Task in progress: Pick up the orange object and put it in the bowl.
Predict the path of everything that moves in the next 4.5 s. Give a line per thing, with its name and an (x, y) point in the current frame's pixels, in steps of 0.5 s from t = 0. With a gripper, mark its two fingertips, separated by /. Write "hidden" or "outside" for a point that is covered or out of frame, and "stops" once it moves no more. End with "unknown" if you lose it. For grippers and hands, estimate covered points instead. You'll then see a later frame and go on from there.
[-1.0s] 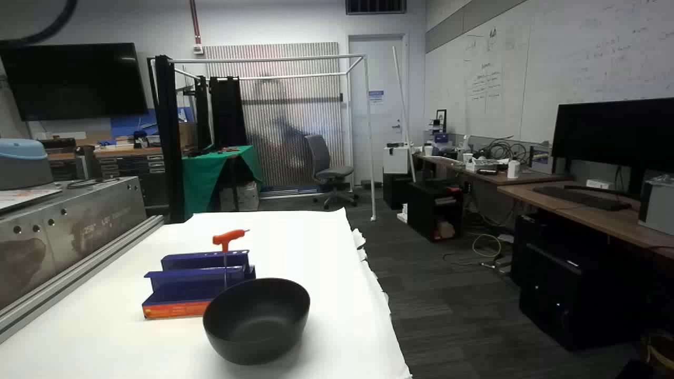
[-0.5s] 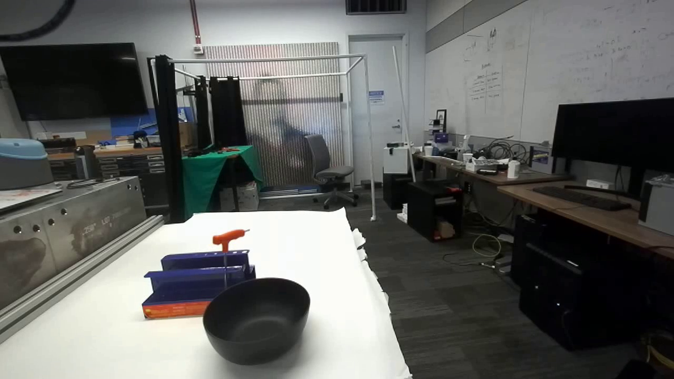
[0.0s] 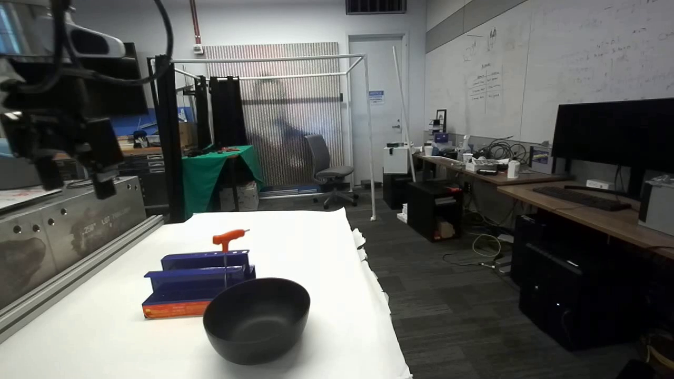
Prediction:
orange T-handle hex key: (226, 249) (226, 249) (226, 249) (226, 249) (224, 250) (220, 240) (210, 199) (220, 212) (238, 248) (255, 281)
robot gripper: (54, 187)/(106, 196) (146, 209)/(193, 204) (189, 225)/(230, 225) (200, 241)/(236, 247) (210, 248)/(228, 251) (211, 236)/(222, 238) (200, 197)/(211, 197) (205, 218)/(218, 217) (218, 262)/(232, 262) (231, 303)/(245, 304)

